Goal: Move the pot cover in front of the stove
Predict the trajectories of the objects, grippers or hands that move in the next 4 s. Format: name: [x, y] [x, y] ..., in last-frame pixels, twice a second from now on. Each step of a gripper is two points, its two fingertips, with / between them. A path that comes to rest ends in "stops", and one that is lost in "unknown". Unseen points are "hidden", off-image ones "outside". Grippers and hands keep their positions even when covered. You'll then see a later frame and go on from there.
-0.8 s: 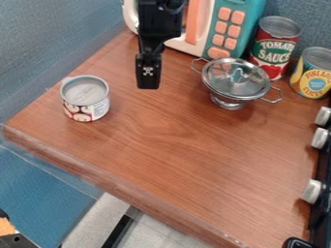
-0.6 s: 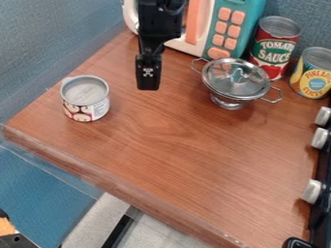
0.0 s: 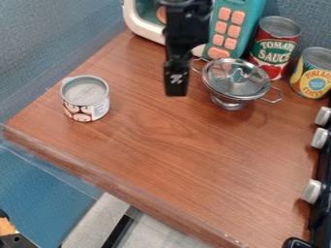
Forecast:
silver metal pot lid: [236, 78] [236, 78] [236, 78] [236, 78] [237, 77] [239, 74] [241, 99] [241, 159] [238, 184]
black robot gripper: [176, 94]/[177, 69] [214, 71]/[216, 50] [221, 78]/[228, 59] [228, 84]/[240, 67] [232, 81]/[241, 71] [232, 76]/[241, 69] [234, 102]/[244, 95] [233, 164]/[243, 157] [231, 186]/[241, 180]

